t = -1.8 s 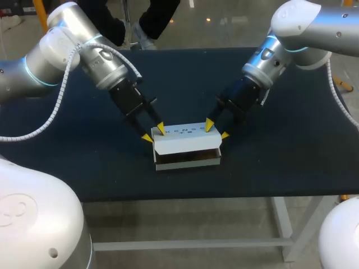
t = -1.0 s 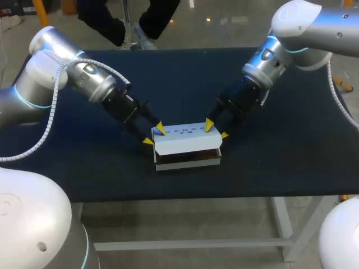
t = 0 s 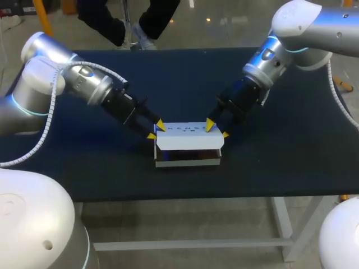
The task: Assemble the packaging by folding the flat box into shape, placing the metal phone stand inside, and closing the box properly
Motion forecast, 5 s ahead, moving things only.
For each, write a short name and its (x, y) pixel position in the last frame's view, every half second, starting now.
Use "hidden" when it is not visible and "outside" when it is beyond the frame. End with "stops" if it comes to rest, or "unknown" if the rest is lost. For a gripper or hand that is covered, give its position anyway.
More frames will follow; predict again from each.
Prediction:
robot's left gripper: (159, 132) (158, 137) (156, 139) (148, 135) (144, 125) (154, 118) (154, 120) (157, 124) (161, 130) (168, 136) (173, 140)

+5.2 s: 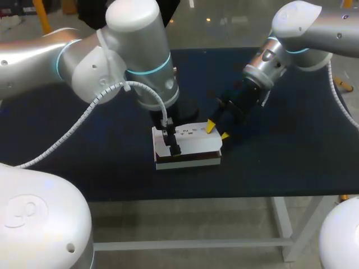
robot's left gripper: (174, 141) (176, 141) (175, 140) (177, 140) (177, 143) (176, 146) (176, 150) stops
robot's right gripper: (216, 135) (216, 135) (216, 135) (216, 135) (216, 135) (216, 136) (218, 137) (222, 134) (219, 142) (218, 146) (217, 148)

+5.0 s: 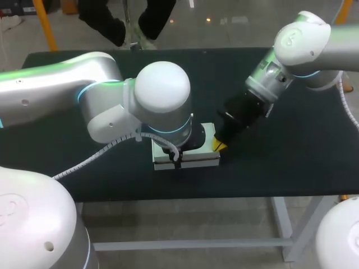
robot's left gripper: (176, 152) (175, 149) (164, 144) (164, 147) (163, 152) (163, 152) (163, 152) (163, 151) (167, 152) (165, 156) (168, 155)
robot's right gripper: (217, 148) (217, 148) (217, 148) (218, 149) (218, 152) (217, 152) (218, 150) (218, 148) (230, 131) (251, 124) (256, 123)

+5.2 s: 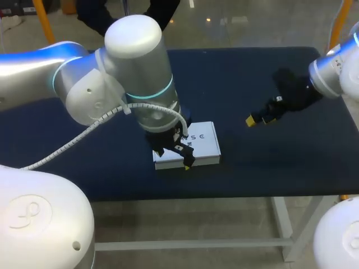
white cardboard box: (186, 146) (186, 146) (186, 146) (186, 145) (184, 141) (183, 137) (181, 129) (178, 115) (174, 101) (171, 87) (168, 77)
robot's left gripper: (173, 158) (184, 166) (190, 177) (190, 177) (191, 169) (190, 158) (185, 146) (180, 130) (176, 116) (173, 101) (169, 90)
robot's right gripper: (260, 120) (275, 117) (282, 124) (287, 122) stops

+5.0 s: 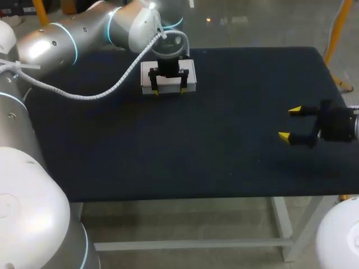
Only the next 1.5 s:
robot's left gripper: (169, 90) (170, 84) (164, 84) (154, 92)

